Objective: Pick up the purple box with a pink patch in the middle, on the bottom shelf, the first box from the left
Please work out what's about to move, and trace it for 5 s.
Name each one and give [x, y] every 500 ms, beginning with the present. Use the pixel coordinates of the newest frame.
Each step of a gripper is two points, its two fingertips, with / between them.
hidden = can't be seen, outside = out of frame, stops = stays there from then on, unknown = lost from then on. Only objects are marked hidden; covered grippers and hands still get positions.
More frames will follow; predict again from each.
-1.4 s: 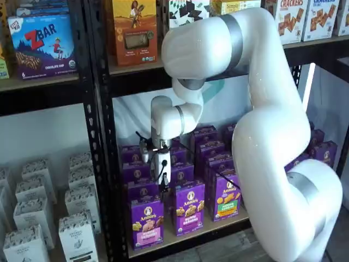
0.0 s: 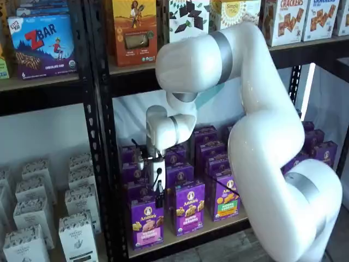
purple box with pink patch: [147, 223] [147, 223] [147, 223] [147, 223] [147, 223] [147, 223] [147, 223] [147, 224] [148, 225] [150, 226] [155, 227]
robot gripper: [159, 207]/[156, 197] [160, 210]/[156, 199] [159, 212]/[155, 202] [158, 215]/[154, 204] [156, 217]/[152, 207] [155, 218]/[152, 208] [154, 218]/[152, 210] [155, 218]/[153, 213] [155, 217]/[154, 213] [157, 217]/[156, 213] [162, 217]/[160, 213]

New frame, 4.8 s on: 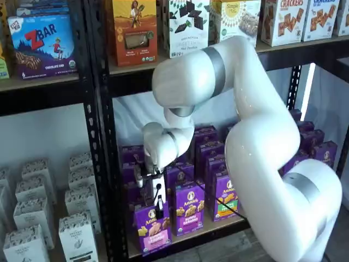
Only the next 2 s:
purple box with pink patch: [153, 227] [158, 226] [164, 225] [168, 224] [172, 223]
robot gripper: [160, 218]/[158, 214] [165, 216]/[164, 211] [171, 213]/[170, 209] [175, 212]/[173, 207] [178, 210]/[177, 206]

